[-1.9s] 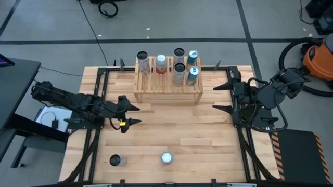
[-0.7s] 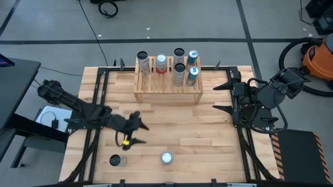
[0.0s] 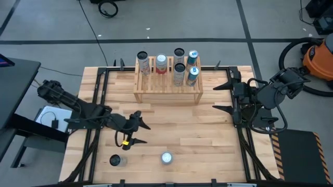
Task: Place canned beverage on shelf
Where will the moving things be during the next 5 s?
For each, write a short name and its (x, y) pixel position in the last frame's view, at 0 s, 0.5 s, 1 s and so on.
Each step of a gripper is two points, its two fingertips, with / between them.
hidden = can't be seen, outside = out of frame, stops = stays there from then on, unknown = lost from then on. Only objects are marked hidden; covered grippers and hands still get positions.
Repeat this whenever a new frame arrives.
robot's left gripper: (151, 129)/(148, 142) (152, 124)/(151, 137) (155, 123)/(153, 135) (162, 136)/(161, 149) (165, 142)/(165, 155) (166, 148)/(166, 161) (168, 150)/(168, 163) (169, 152)/(169, 165) (169, 150)/(169, 163) (168, 149)/(168, 161) (168, 149)/(168, 160)

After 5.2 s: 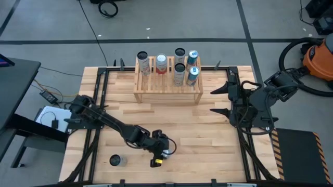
silver and red can: (164, 153) (162, 145) (160, 134) (158, 123) (158, 106) (159, 86) (158, 79) (159, 80) stops
robot's left gripper: (166, 146)/(166, 157) (164, 139)/(165, 150) (164, 133)/(164, 144) (158, 120)/(158, 130) (159, 97)/(160, 108) (159, 79)/(160, 89) (158, 71)/(159, 80) (159, 72)/(161, 81) (160, 73)/(162, 82) stops

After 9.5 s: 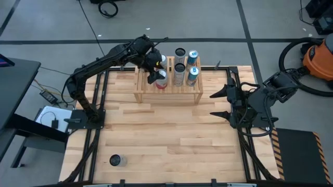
robot's left gripper: (163, 69)/(164, 78) (166, 69)/(166, 78) (165, 69)/(165, 79) (170, 63)/(171, 71) (172, 59)/(171, 68) (159, 61)/(159, 73) (152, 75)/(151, 88) (134, 83)/(132, 96) (131, 96)/(127, 111) (126, 99)/(122, 115) (125, 100)/(121, 116)
robot's right gripper: (210, 113)/(210, 98) (210, 113)/(210, 98) (210, 113)/(210, 98) (211, 113)/(210, 98) (206, 116)/(205, 99) (192, 119)/(191, 100) (179, 124)/(179, 107) (160, 143)/(158, 126) (141, 150)/(139, 134) (134, 157)/(129, 142) (129, 161)/(125, 147)

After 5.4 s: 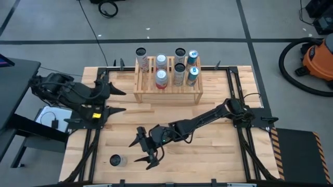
robot's left gripper: (126, 95)/(126, 110) (130, 92)/(130, 107) (131, 90)/(130, 106) (132, 88)/(132, 102) (127, 104)/(131, 116) (121, 127)/(125, 140) (112, 147)/(117, 160) (112, 150)/(117, 163) (114, 156)/(118, 168) (112, 149)/(116, 162) (111, 149)/(115, 161)
robot's right gripper: (133, 161)/(128, 147) (138, 159)/(133, 144) (140, 159)/(135, 144) (141, 158)/(136, 144) (148, 146)/(143, 129) (159, 140)/(155, 123) stops

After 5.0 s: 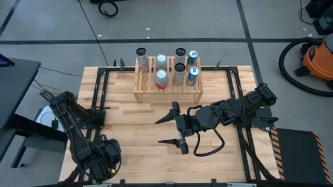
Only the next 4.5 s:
slim silver can with black lid: (118, 161) (118, 161) hidden hidden hidden hidden hidden hidden (140, 85) (142, 83)
robot's left gripper: (111, 149)/(115, 161) (114, 151)/(118, 163) (114, 152)/(117, 164) (115, 150)/(119, 162) (118, 149)/(118, 159) (121, 143)/(119, 154) (125, 125)/(123, 135) (129, 97)/(128, 108) (135, 76)/(134, 86) (136, 74)/(137, 83)

